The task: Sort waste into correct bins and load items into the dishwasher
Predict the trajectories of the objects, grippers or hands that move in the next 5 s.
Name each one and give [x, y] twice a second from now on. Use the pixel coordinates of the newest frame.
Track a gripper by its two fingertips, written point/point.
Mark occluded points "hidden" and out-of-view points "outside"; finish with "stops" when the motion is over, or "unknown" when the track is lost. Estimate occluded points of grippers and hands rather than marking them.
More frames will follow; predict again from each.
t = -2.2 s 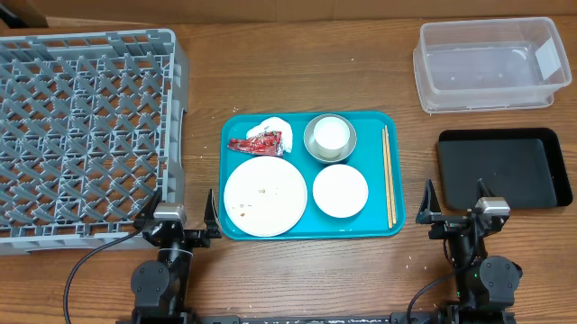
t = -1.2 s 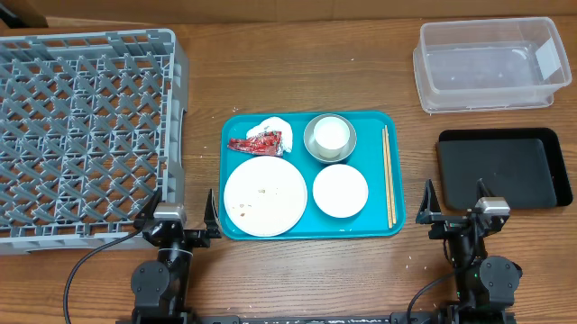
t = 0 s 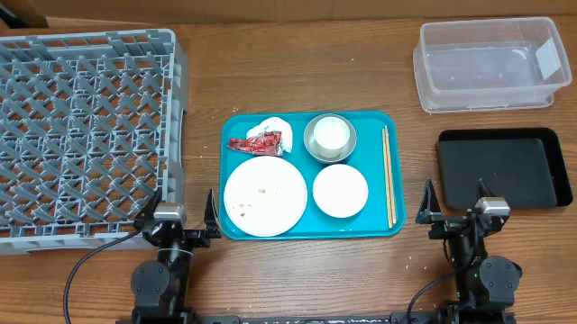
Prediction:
right gripper: [429, 180]/[481, 180] [429, 180]/[481, 180] [429, 180]/[481, 180] [429, 180]/[481, 180] [429, 180]/[481, 180] [429, 180]/[481, 180] [416, 192]/[463, 175] [429, 220]/[475, 178] [442, 201]/[485, 143] [389, 76]/[415, 18] [330, 89]/[356, 59]

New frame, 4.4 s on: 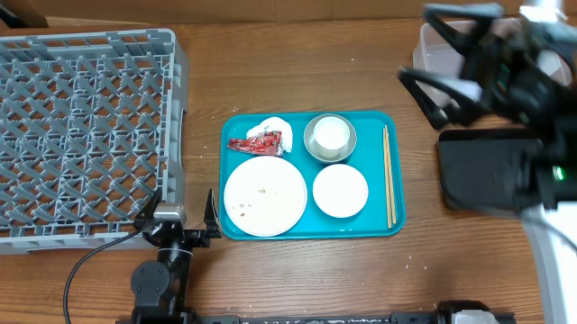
red wrapper: [257, 144] [257, 144] [257, 144] [257, 144] [257, 144] [257, 144] [257, 144] [256, 143] [255, 141] [283, 83] [395, 40]
right gripper: [400, 73]/[426, 10] [342, 86]/[368, 51] [283, 99]/[309, 92] [237, 113]/[261, 128] [243, 126]/[263, 140] [252, 135]/[270, 149] [259, 136]/[273, 152] [263, 139]/[272, 151] [267, 142]/[270, 148] [301, 87]/[305, 93] [408, 45]/[411, 51]

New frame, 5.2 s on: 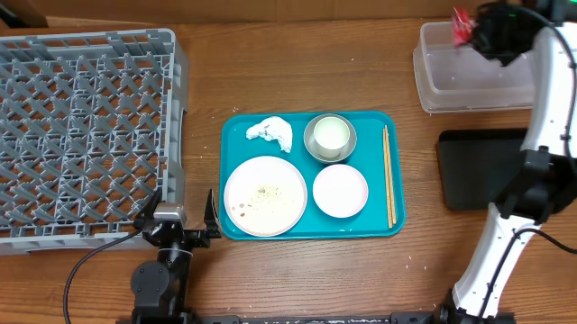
red wrapper: [463, 27] hidden [474, 73] [474, 73] [474, 73] [475, 73] [481, 71] [486, 69] stops
crumpled white napkin: [271, 132] [271, 132] [271, 132] [271, 132] [270, 127] [294, 113] [423, 87] hidden hidden [529, 70] [529, 70]
right gripper: [470, 31]/[472, 38] [386, 42]/[399, 49] [288, 68]/[304, 82] [243, 110]/[257, 128] [251, 126]/[261, 138] [283, 107]/[290, 115] [407, 72]/[424, 85] [447, 51]/[478, 74] [353, 62]/[370, 87] [268, 90]/[274, 117] [240, 144]/[252, 166]

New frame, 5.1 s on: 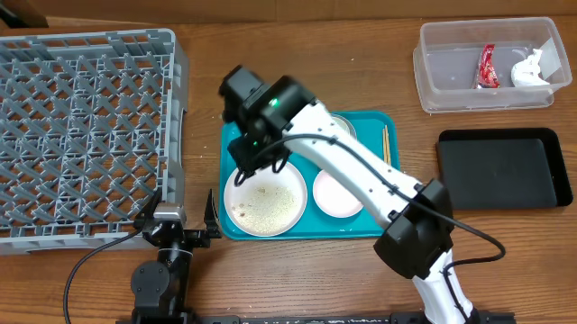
pale pink bowl: [340, 191] [340, 191] [340, 191] [340, 191] [340, 191] [340, 191] [340, 191] [340, 191] [340, 191] [340, 191] [320, 167]
left gripper: [159, 189]/[211, 189] [159, 189]/[211, 189] [159, 189]/[211, 189] [176, 184]/[220, 193] [193, 178]/[228, 196] [246, 155]/[274, 172] [323, 161]/[328, 185] [369, 183]/[357, 209] [360, 197]/[367, 217] [359, 203]/[366, 211] [340, 176]/[345, 182]
right gripper: [234, 155]/[247, 176] [271, 105]/[274, 131] [453, 38]/[485, 74] [470, 37]/[499, 75] [487, 36]/[512, 76] stops

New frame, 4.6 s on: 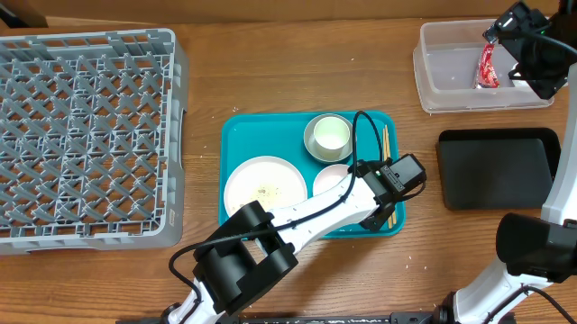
pale pink bowl: [340, 191] [315, 161] [289, 131] [246, 106] [176, 87] [106, 68] [94, 65] [89, 74] [88, 107] [92, 112] [92, 112]
left gripper: [360, 203]/[365, 210] [335, 169]/[340, 175] [310, 135]/[315, 140] [263, 106]/[267, 111] [181, 85]/[185, 90] [99, 64]/[103, 69] [87, 63]/[90, 68] [79, 68]/[82, 73] [31, 106]/[29, 142] outside [158, 41]/[150, 67]

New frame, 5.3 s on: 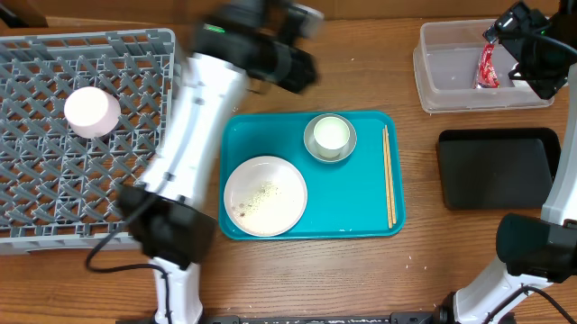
white cup: [331, 136] [331, 136] [331, 136] hidden [99, 111] [100, 119] [104, 131] [104, 139] [101, 146] [99, 151] [99, 157]
left gripper: [311, 63]/[304, 88] [336, 120]/[347, 137] [342, 136]/[351, 145] [252, 53]/[254, 65] [128, 77]/[130, 85] [77, 112]/[79, 117] [80, 125]/[83, 130] [83, 129]/[81, 144] [78, 131]/[74, 154] [77, 110]/[83, 133] [88, 83]/[99, 109]

